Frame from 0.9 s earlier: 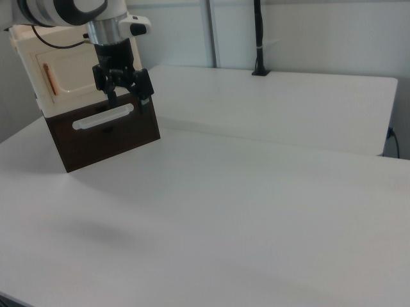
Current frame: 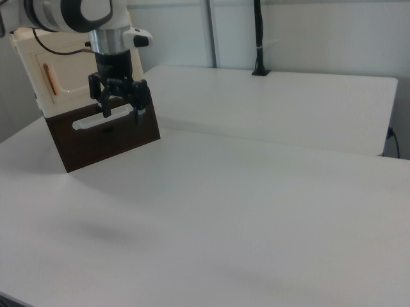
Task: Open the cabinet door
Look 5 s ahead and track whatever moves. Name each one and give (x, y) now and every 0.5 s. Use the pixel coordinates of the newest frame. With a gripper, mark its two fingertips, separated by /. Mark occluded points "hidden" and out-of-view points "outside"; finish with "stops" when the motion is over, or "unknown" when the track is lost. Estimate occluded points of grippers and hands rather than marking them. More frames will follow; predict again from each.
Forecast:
gripper: (139, 123)/(110, 117) (137, 110)/(106, 104) (110, 92)/(77, 91) (79, 76)/(50, 79) (63, 81)/(44, 85) (60, 77)/(46, 81) (57, 76)/(46, 79) (54, 76)/(45, 79) (52, 76)/(47, 77) (54, 79)/(49, 80) (70, 90)/(64, 91)

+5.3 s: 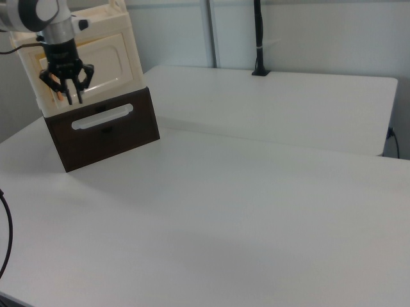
cream cabinet door with orange handle: (89, 70) (89, 70) (89, 70) (89, 70) (90, 70) (92, 71) (100, 73) (122, 73) (153, 63) (152, 64) (149, 66)
gripper: (80, 102)/(72, 104) (111, 108)/(89, 109) (112, 100)/(78, 101) (77, 68)/(45, 73) (61, 61)/(33, 65) (71, 60)/(44, 64) (96, 60)/(70, 65) (133, 54)/(109, 60) (143, 58)/(118, 63) (120, 107)/(94, 103) (143, 116)/(116, 110)

